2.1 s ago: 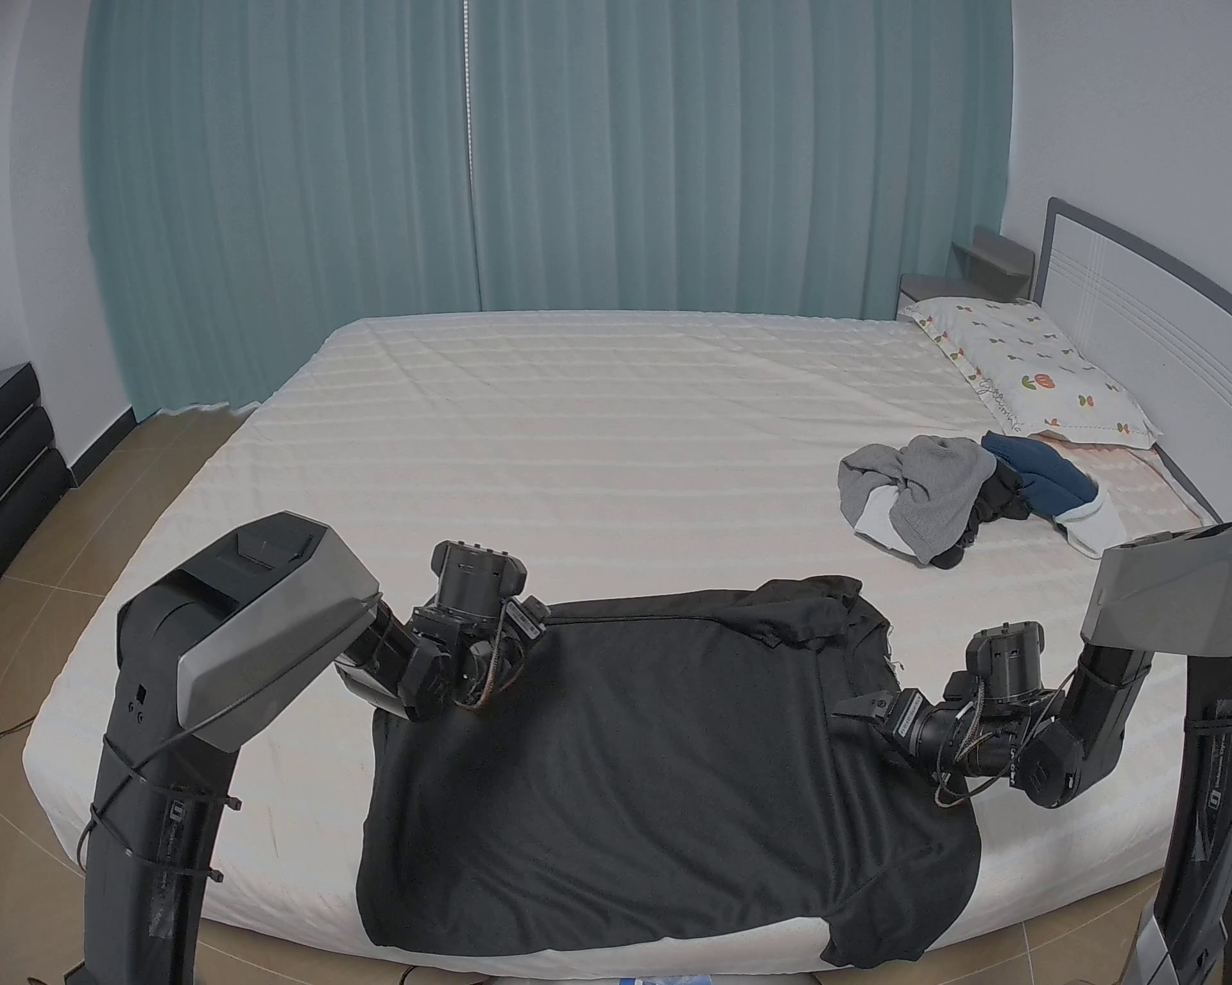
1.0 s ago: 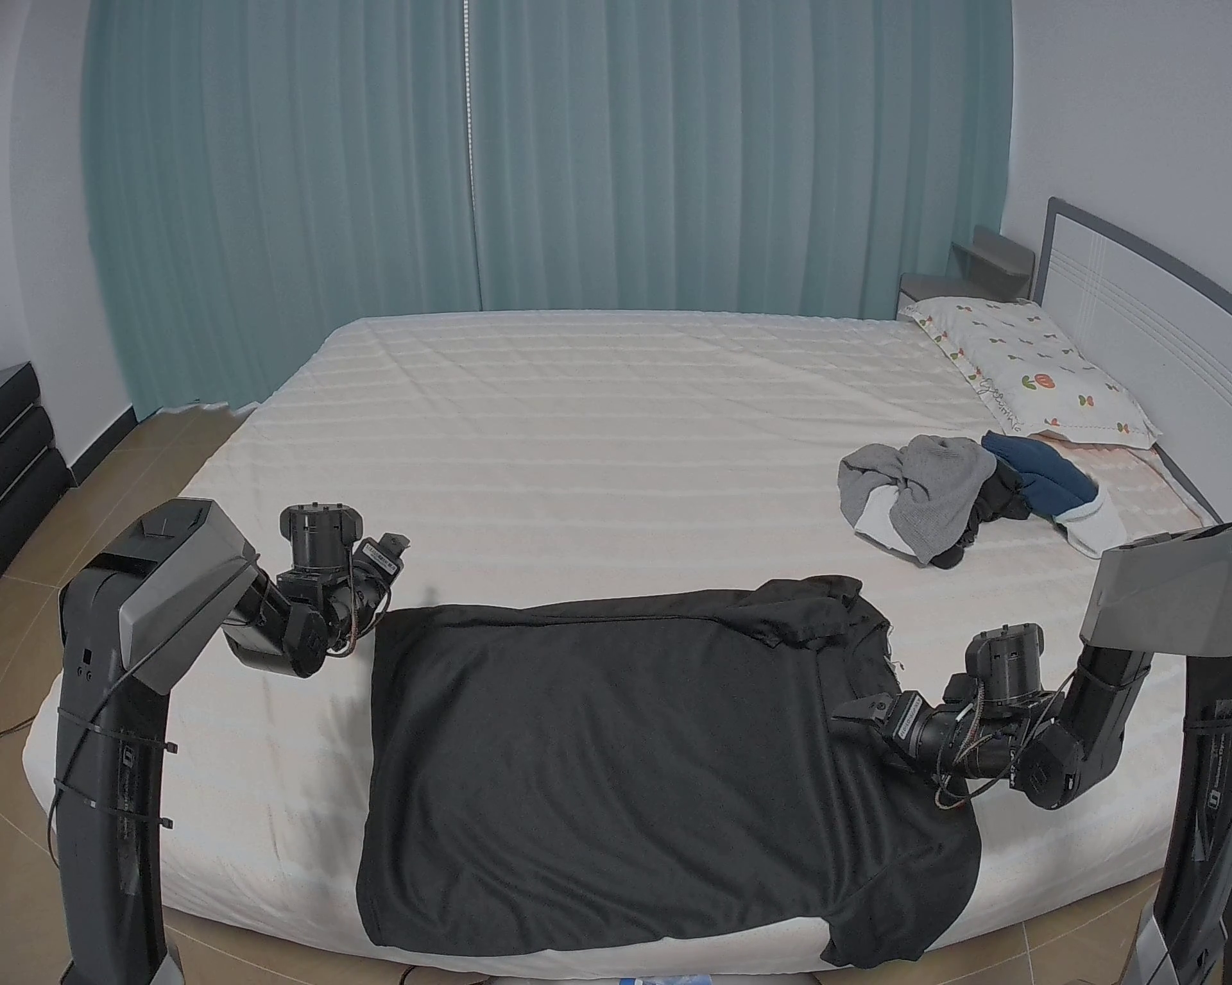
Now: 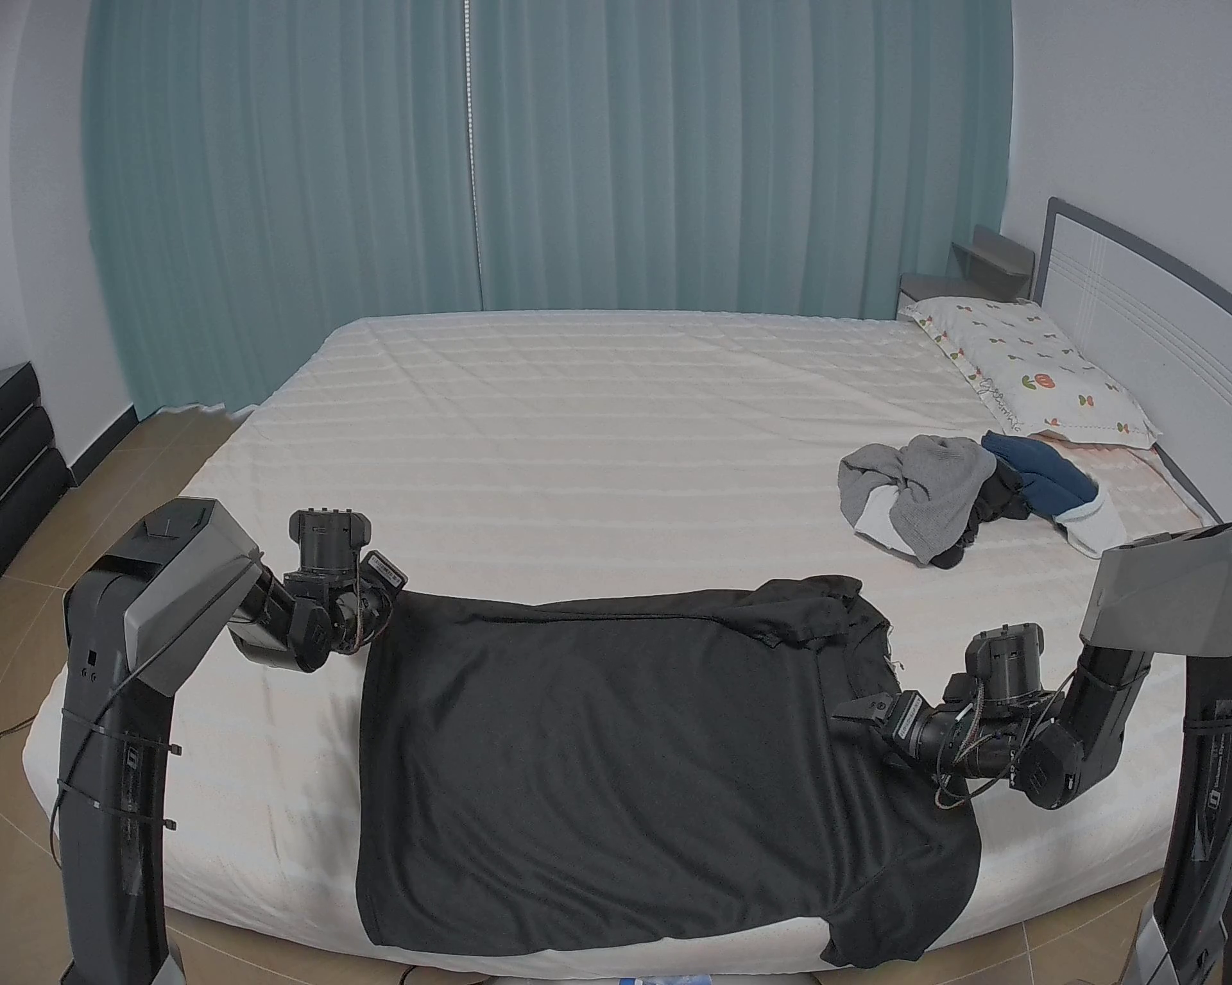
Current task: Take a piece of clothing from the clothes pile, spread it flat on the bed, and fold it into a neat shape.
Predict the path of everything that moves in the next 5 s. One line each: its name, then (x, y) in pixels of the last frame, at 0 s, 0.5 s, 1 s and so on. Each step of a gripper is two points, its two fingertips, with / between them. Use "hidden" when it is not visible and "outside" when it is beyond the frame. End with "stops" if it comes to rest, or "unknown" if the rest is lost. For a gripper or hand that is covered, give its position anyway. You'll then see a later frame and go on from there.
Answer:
robot's left gripper: (382, 594)/(385, 591) (373, 560)/(375, 557) (372, 562)/(375, 558) (358, 605)/(391, 543) (363, 620)/(390, 551) (362, 623)/(390, 554) (363, 622)/(391, 553) (363, 625)/(393, 557) stops
robot's right gripper: (839, 704)/(886, 751) (839, 703)/(886, 750) (839, 702)/(885, 749) (841, 644)/(889, 694) (764, 601)/(826, 645) (745, 571)/(808, 607) (778, 474)/(835, 511) (807, 508)/(866, 542) (785, 555)/(847, 585) (756, 579)/(821, 606) (751, 548)/(814, 576)

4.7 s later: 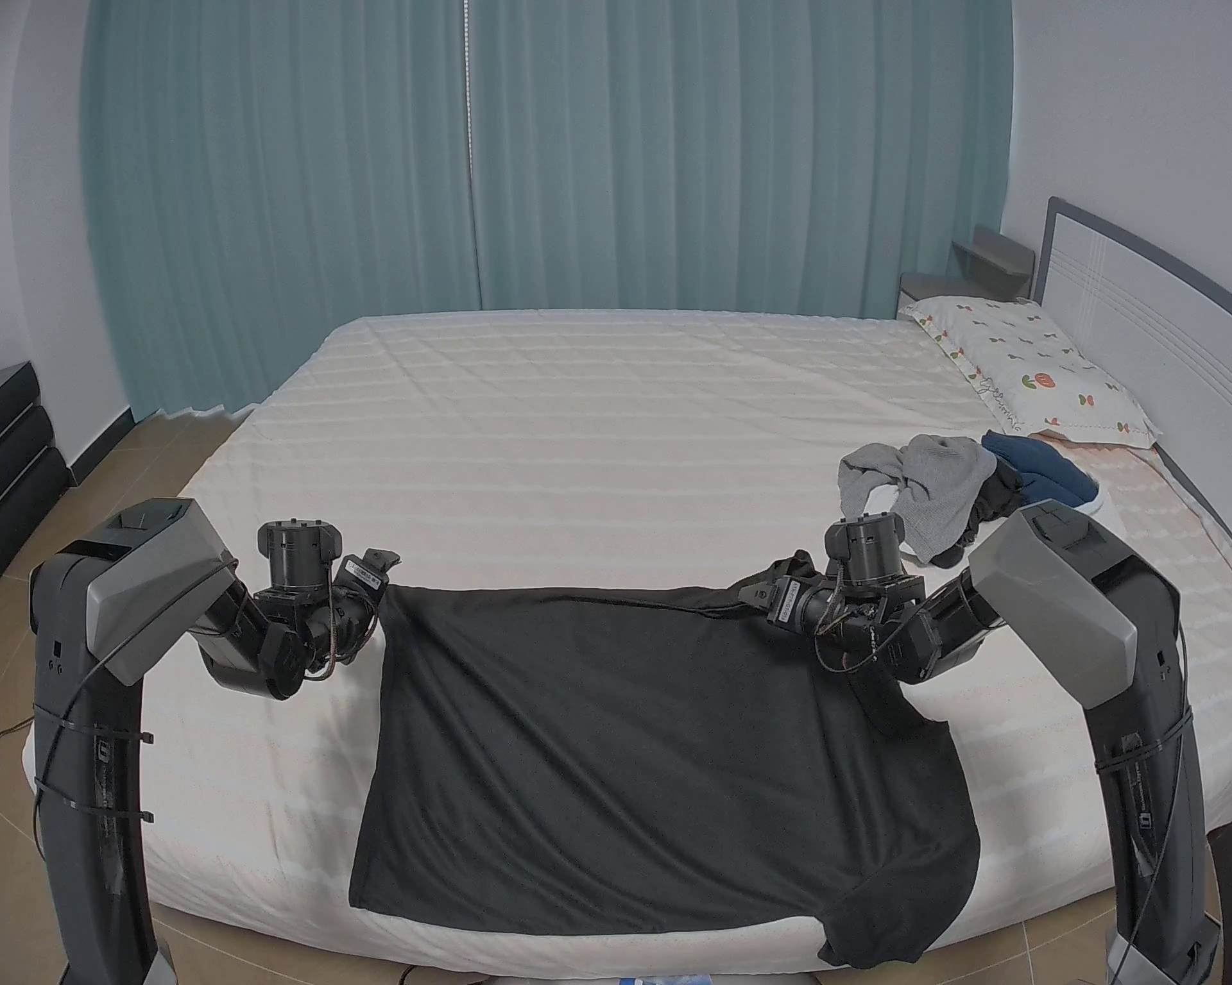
robot's left gripper: (365, 628)/(395, 561) (363, 629)/(396, 564) (365, 631)/(398, 566) (365, 631)/(398, 566) (365, 632)/(399, 567) (367, 634)/(402, 571) (370, 621)/(404, 559) (373, 614)/(407, 551) (395, 607)/(432, 546) (375, 592)/(412, 532) (385, 601)/(415, 561)
robot's right gripper: (751, 584)/(815, 611) (761, 502)/(821, 534) (800, 502)/(857, 535) (820, 545)/(881, 567) (819, 556)/(873, 573) (844, 533)/(847, 534) (834, 525)/(838, 526) (814, 530)/(873, 554) (837, 531)/(896, 556) (874, 525)/(931, 554) (871, 528)/(929, 557)

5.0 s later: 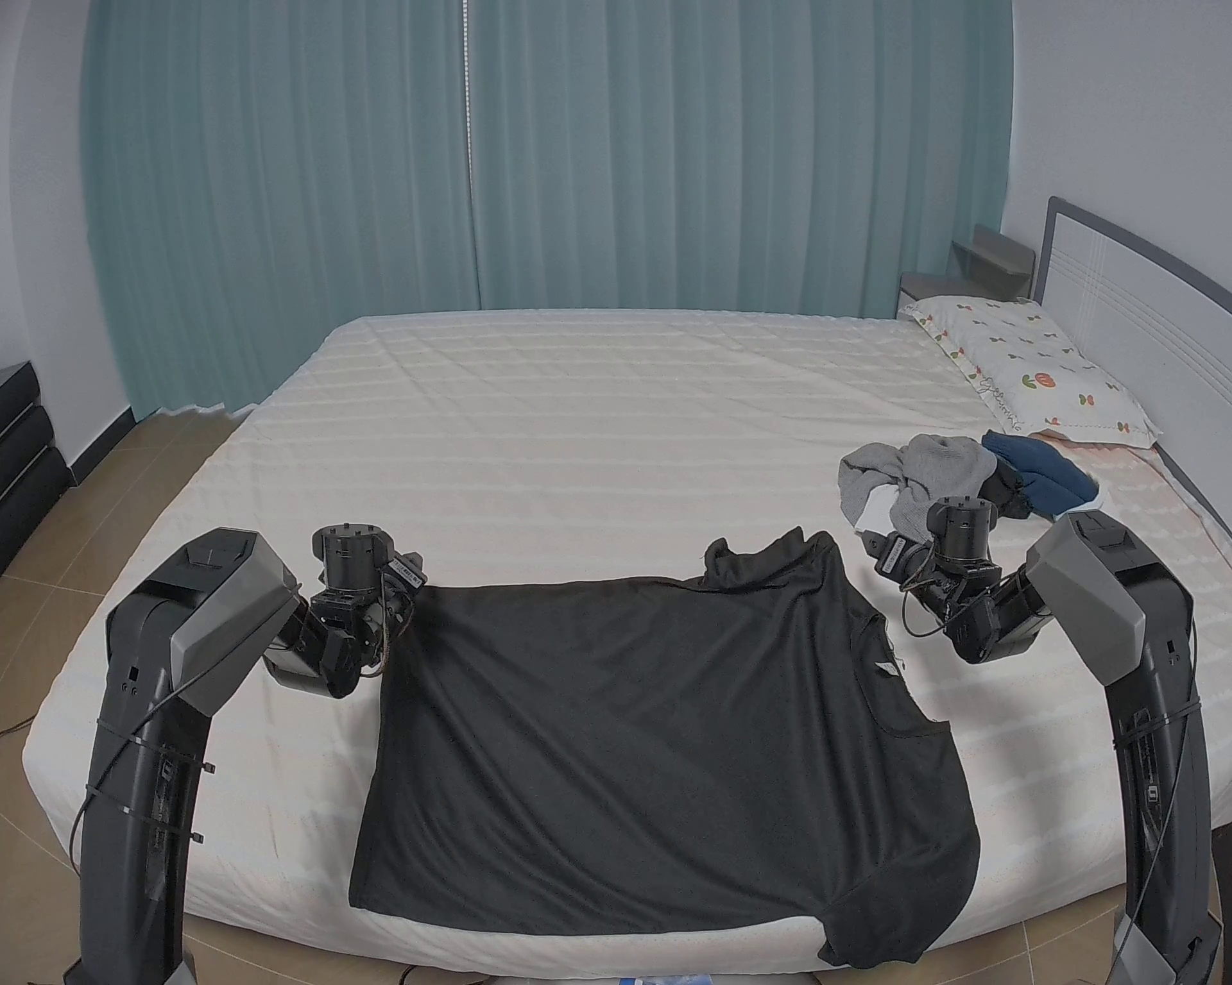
black T-shirt: (660, 754) (660, 754) (660, 754) (660, 754) (660, 749) (660, 720) (655, 693) (641, 696) (627, 700) stops
robot's left gripper: (385, 601)/(415, 561) (383, 551)/(385, 548) (378, 571)/(381, 568) (370, 580)/(372, 577) (354, 675)/(357, 671) (372, 740)/(375, 736) (377, 743)/(379, 739) (378, 752)/(381, 748) (345, 795)/(395, 737) (315, 820)/(377, 776) (312, 833)/(375, 795)
robot's right gripper: (871, 528)/(929, 557) (868, 529)/(925, 558) (869, 538)/(926, 568) (888, 597)/(946, 628) (911, 687)/(962, 717) (920, 717)/(969, 745) (912, 729)/(961, 756) (901, 745)/(952, 770) (889, 748)/(941, 770) (882, 765)/(934, 785) (881, 769)/(932, 789)

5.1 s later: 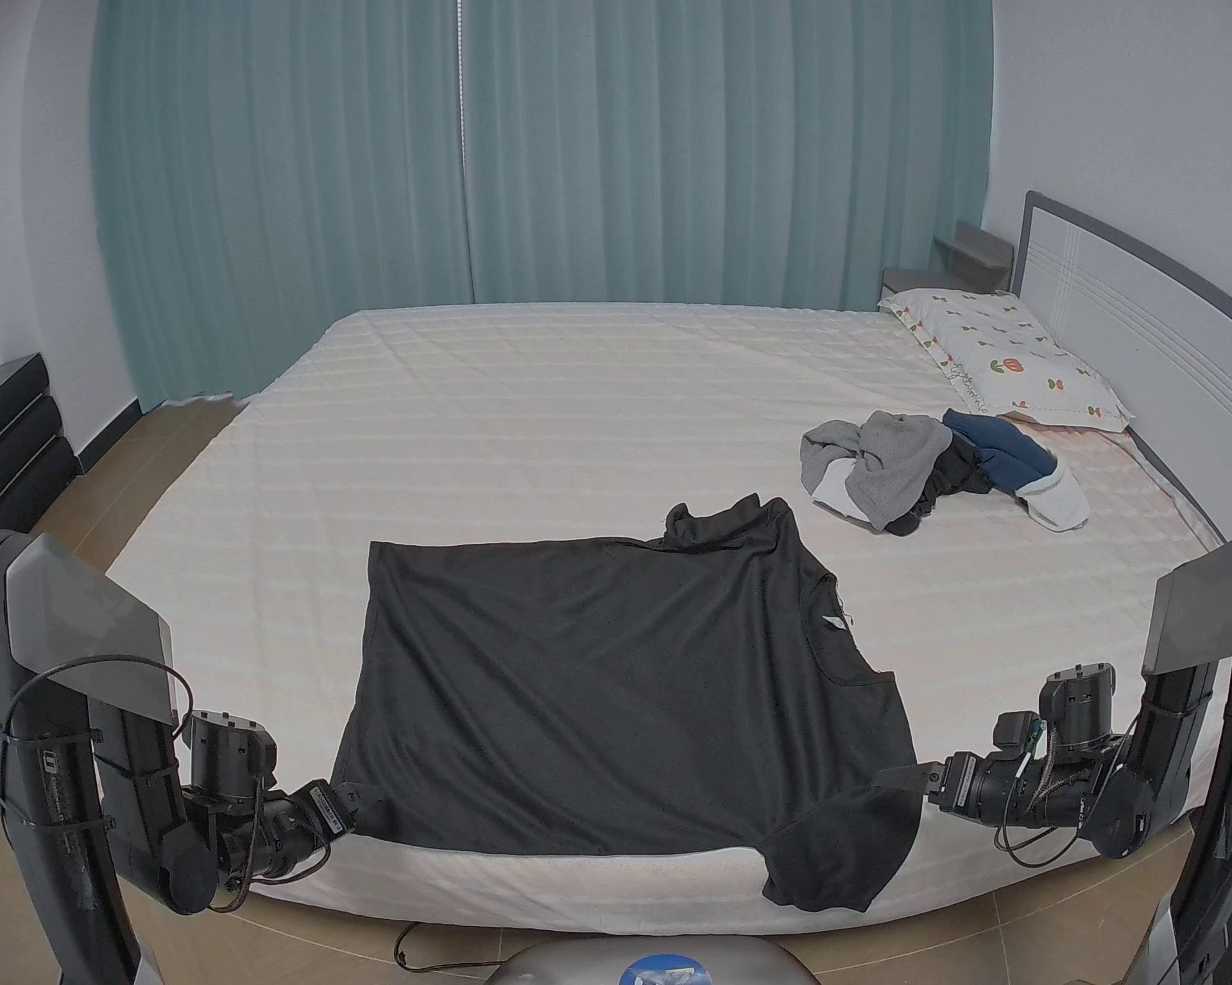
robot's left gripper: (313, 833)/(376, 795) (341, 826)/(347, 822) (321, 841)/(325, 840) (307, 854)/(311, 853) (306, 872)/(311, 871) (307, 861)/(311, 860) (306, 859)/(311, 858) (306, 841)/(310, 840) stops
robot's right gripper: (881, 769)/(932, 789) (881, 769)/(932, 789) (882, 773)/(934, 793) (886, 780)/(940, 799) (888, 773)/(945, 790) (876, 734)/(933, 753) (861, 714)/(912, 731) (892, 682)/(895, 683) (869, 658)/(894, 669) (866, 701)/(917, 713) (861, 796)/(910, 784)

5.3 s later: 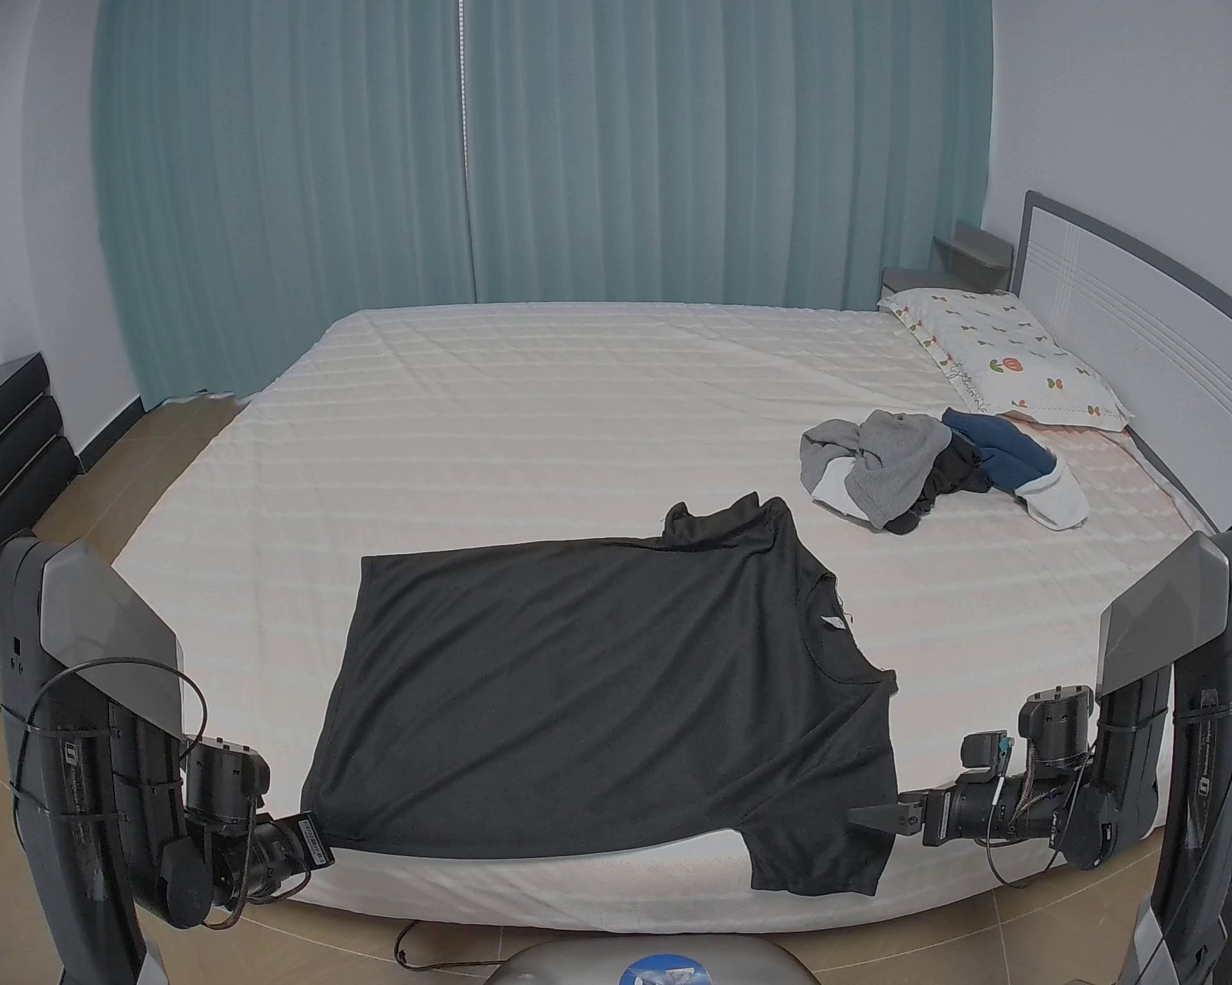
black T-shirt: (608, 700) (609, 700) (611, 700) (614, 700) (618, 711) (618, 731) (618, 756) (618, 771) (618, 770) (616, 735) (615, 719)
robot's left gripper: (306, 839)/(310, 838) (306, 839)/(310, 838) (305, 838)/(309, 837) (292, 833)/(296, 832) (275, 838)/(279, 837) (266, 858)/(270, 858) (257, 891)/(261, 892) (248, 900)/(252, 900) (244, 885)/(249, 886) (251, 784)/(255, 783) (257, 766)/(261, 764)
robot's right gripper: (854, 804)/(903, 789) (850, 812)/(894, 798) (895, 807)/(898, 806) (922, 819)/(924, 818) (929, 861)/(932, 861) (942, 881)/(945, 880) (955, 895)/(958, 893) (963, 910)/(967, 909) (965, 898)/(968, 897) (958, 819)/(961, 818) (945, 775)/(948, 774)

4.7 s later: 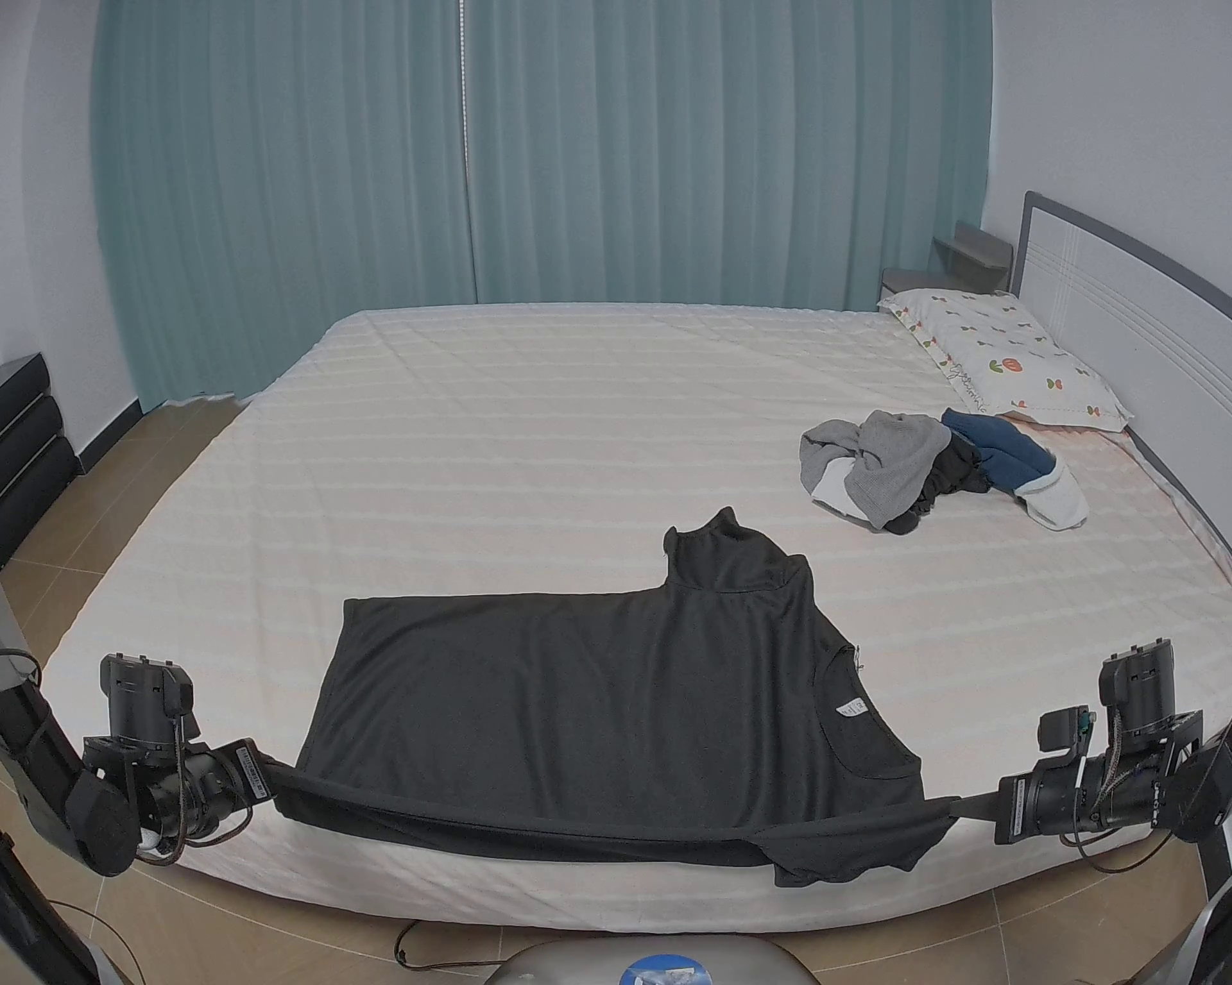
robot's left gripper: (252, 772)/(256, 771) (264, 761)/(268, 760) (281, 745)/(285, 743) (268, 749)/(272, 748) (256, 761)/(260, 760) (245, 740)/(249, 739) (239, 733)/(243, 731) (251, 732)/(256, 731) (280, 722)/(284, 720) (305, 715)/(309, 713) (295, 728)/(331, 697)
robot's right gripper: (955, 798)/(959, 797) (933, 753)/(936, 753) (906, 718)/(909, 718) (938, 736)/(941, 736) (962, 780)/(965, 780) (960, 775)/(963, 774) (951, 759)/(954, 759) (936, 731)/(939, 731) (908, 701)/(911, 701) (885, 671)/(888, 672) (854, 687)/(888, 701)

